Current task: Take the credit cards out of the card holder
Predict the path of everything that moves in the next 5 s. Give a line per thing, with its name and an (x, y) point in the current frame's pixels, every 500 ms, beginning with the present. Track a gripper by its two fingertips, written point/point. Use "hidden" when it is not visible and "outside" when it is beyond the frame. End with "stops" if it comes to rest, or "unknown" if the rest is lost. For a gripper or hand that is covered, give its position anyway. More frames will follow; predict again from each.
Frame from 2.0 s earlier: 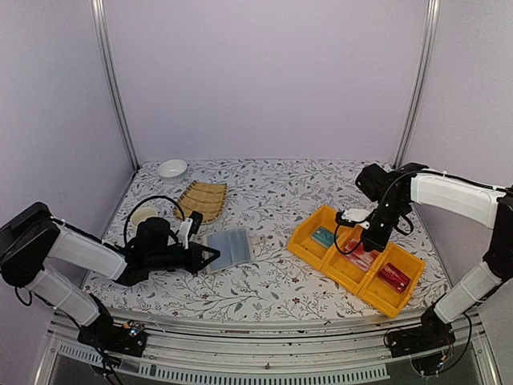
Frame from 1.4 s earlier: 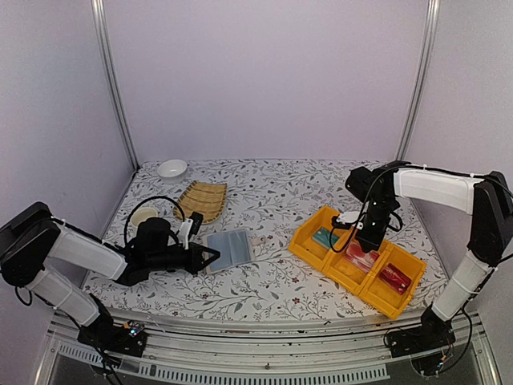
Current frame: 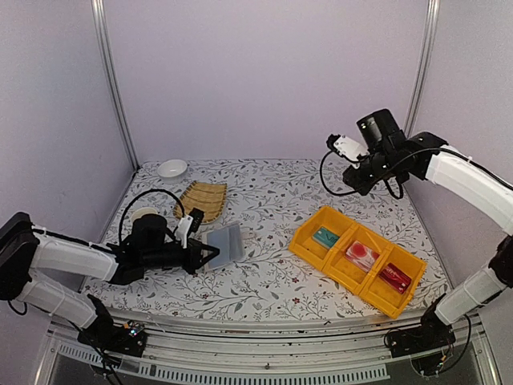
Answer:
card holder with blue sleeves: (223, 245) (225, 210) (217, 205) (224, 198) (226, 195) (225, 193) (224, 193) (227, 198) (235, 193) (236, 190) (233, 205)
white card with red circles: hidden hidden hidden hidden (224, 199) (226, 197) (226, 197) (227, 204) (229, 200) (227, 195) (226, 210)
robot's left gripper: (218, 251)/(219, 251) (208, 220)/(208, 221) (207, 203)/(208, 204) (213, 195)/(214, 195) (216, 198)/(217, 198) (216, 197)/(216, 198) (215, 198)/(216, 198) (218, 206)/(218, 206) (215, 218)/(224, 240) (210, 214)/(221, 235) (221, 215)/(221, 220)
robot's right gripper: (344, 182)/(353, 172) (287, 190)/(288, 177) (273, 222)/(266, 199) (253, 212)/(258, 186) (234, 221)/(245, 191) (221, 211)/(237, 184) (227, 208)/(238, 190) (237, 209)/(238, 207) (246, 193)/(247, 191) (247, 199)/(247, 198) (245, 213)/(245, 212)

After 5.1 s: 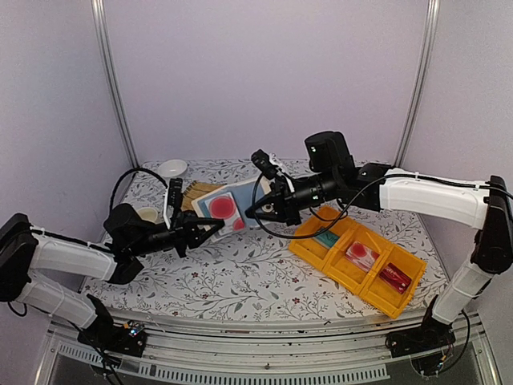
card holder with blue sleeves: (232, 207) (233, 205) (233, 207) (235, 209) (237, 214) (239, 217) (238, 215) (237, 213) (241, 215) (245, 218) (246, 219)
white card with red circles: (226, 213) (227, 211) (229, 212) (233, 215) (237, 218) (239, 222) (240, 220) (241, 217) (247, 219) (252, 220) (248, 226)
teal VIP card: hidden hidden hidden hidden hidden (222, 228) (222, 226) (223, 224) (228, 226) (232, 229) (233, 231)
robot's left gripper: (223, 219)/(223, 220) (218, 203)/(219, 204) (226, 220)/(227, 221) (230, 223)/(230, 225) (230, 222)/(230, 227) (230, 226)/(230, 228) (229, 221)/(229, 223) (232, 220)/(232, 222) (233, 221)/(233, 223) (233, 224)/(233, 225) (233, 226)/(233, 227)
robot's right gripper: (246, 215)/(246, 212) (288, 164)/(292, 153) (241, 208)/(243, 203) (239, 214)/(239, 211) (245, 216)/(245, 215) (266, 199)/(266, 199) (265, 218)/(262, 210) (252, 221)/(250, 214) (250, 220)/(250, 220) (261, 218)/(261, 217) (267, 218)/(266, 216)

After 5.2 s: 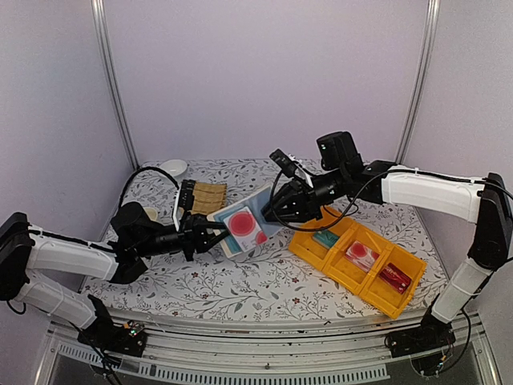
card holder with blue sleeves: (246, 220) (245, 222) (245, 222) (247, 223) (247, 223) (245, 223) (243, 223) (239, 226) (239, 230) (242, 231) (246, 231)
white card with red circles: (245, 229) (245, 229) (247, 228) (256, 221) (259, 221) (254, 222) (258, 217) (319, 187) (358, 213) (364, 239) (366, 244)
robot's left gripper: (234, 227)/(234, 227) (234, 227)/(234, 228) (234, 227)/(234, 228) (234, 229)/(234, 229) (234, 229)/(234, 230) (233, 227)/(233, 228) (232, 228)/(232, 229) (222, 231)/(222, 232) (225, 234)/(225, 235) (226, 235)/(226, 236) (233, 234)/(233, 234)
robot's right gripper: (266, 218)/(263, 214) (257, 226)/(255, 223) (255, 227)/(255, 226) (262, 218)/(262, 218) (268, 214)/(268, 213) (262, 226)/(260, 221) (266, 222)/(265, 222) (328, 181)/(328, 181) (364, 223)/(365, 223) (369, 240)/(370, 240) (375, 246)/(376, 245)

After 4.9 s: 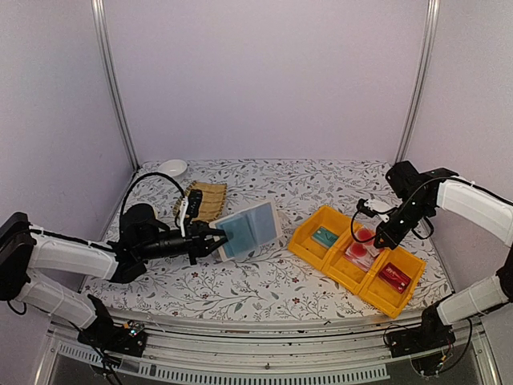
card holder with blue sleeves: (245, 230) (247, 232) (247, 232) (242, 229) (235, 226) (234, 240) (239, 237) (240, 230) stops
white card with red circles: (367, 242) (362, 249) (365, 252) (365, 253) (365, 253) hidden (365, 253) stops
teal VIP card: (236, 237) (238, 237) (238, 237) (234, 234) (227, 229) hidden (233, 238) stops
robot's left gripper: (231, 233)/(231, 234) (233, 234)/(233, 235) (233, 234)/(233, 235) (232, 232)/(233, 233) (222, 231)/(223, 231) (219, 238)/(221, 238) (227, 236)/(228, 237) (227, 234)/(228, 235) (223, 234)/(223, 236) (225, 236)/(225, 237) (227, 235)/(227, 236)
robot's right gripper: (376, 245)/(376, 245) (373, 253)/(373, 252) (371, 251)/(377, 244) (362, 205)/(371, 197) (255, 227)/(261, 216) (233, 248)/(235, 233) (246, 246)/(246, 232) (244, 236)/(243, 228) (249, 228)/(248, 223) (240, 234)/(240, 232) (243, 233)/(243, 232)

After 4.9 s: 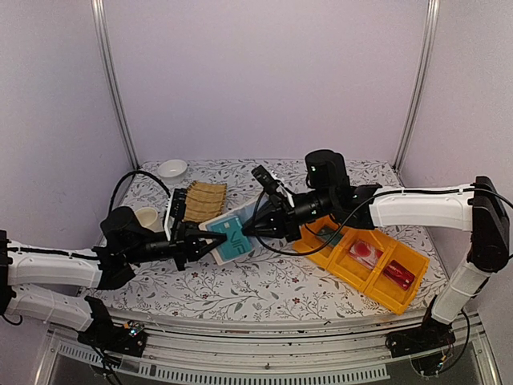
card holder with blue sleeves: (236, 228) (240, 233) (247, 231) (252, 232) (251, 239) (251, 245) (241, 255) stops
teal VIP card: (229, 238) (234, 240) (246, 235) (257, 234) (268, 234) (289, 218) (327, 201) (334, 224) (337, 235) stops
teal VIP card: hidden hidden hidden hidden hidden (245, 250) (237, 260) (237, 260) (238, 261) (239, 261) (239, 257)
robot's left gripper: (226, 235)/(226, 236) (230, 237)/(230, 238) (231, 237)/(232, 242) (232, 240)/(232, 240) (232, 248)/(232, 248) (230, 253)/(230, 253) (226, 260)/(226, 260) stops
robot's right gripper: (242, 233)/(242, 232) (244, 236)/(244, 235) (255, 230)/(255, 229) (265, 228)/(265, 227) (278, 227)/(278, 226) (297, 215)/(298, 214) (330, 197)/(330, 197) (336, 223)/(337, 223) (339, 227)/(339, 226) (338, 223)/(342, 217) (300, 194)/(307, 188)

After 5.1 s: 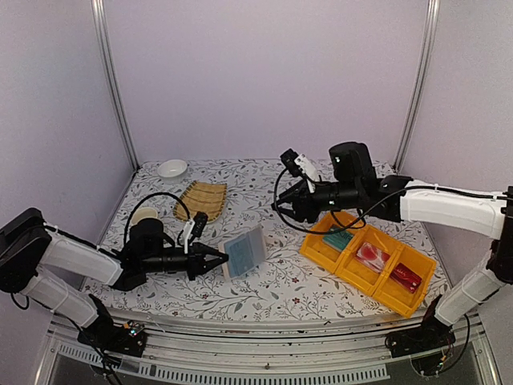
card holder with blue sleeves: (243, 253) (231, 249) (232, 258) (239, 265) (231, 255) (230, 243) (227, 220) (217, 218) (224, 221) (232, 220) (233, 218)
teal VIP card: (239, 256) (228, 251) (229, 261) (229, 268) (224, 262) (219, 256) hidden hidden (224, 228) stops
robot's left gripper: (227, 256)/(227, 256) (218, 251)/(218, 252) (220, 257)/(220, 257) (214, 259)/(227, 268) (224, 255)/(228, 258) (218, 250)/(219, 250) (218, 220)/(219, 221) (184, 217)/(185, 218) (221, 220)/(222, 220) (229, 225)/(230, 226) (231, 226)/(231, 227)
robot's right gripper: (272, 206)/(280, 198) (236, 242)/(250, 233) (228, 252)/(233, 248) (236, 255)/(236, 255) (231, 246)/(231, 245) (270, 208)/(277, 206) (220, 257)/(217, 247) (231, 255)/(228, 245) (233, 226)/(233, 221) (236, 227)/(236, 222) (238, 231)/(237, 228)

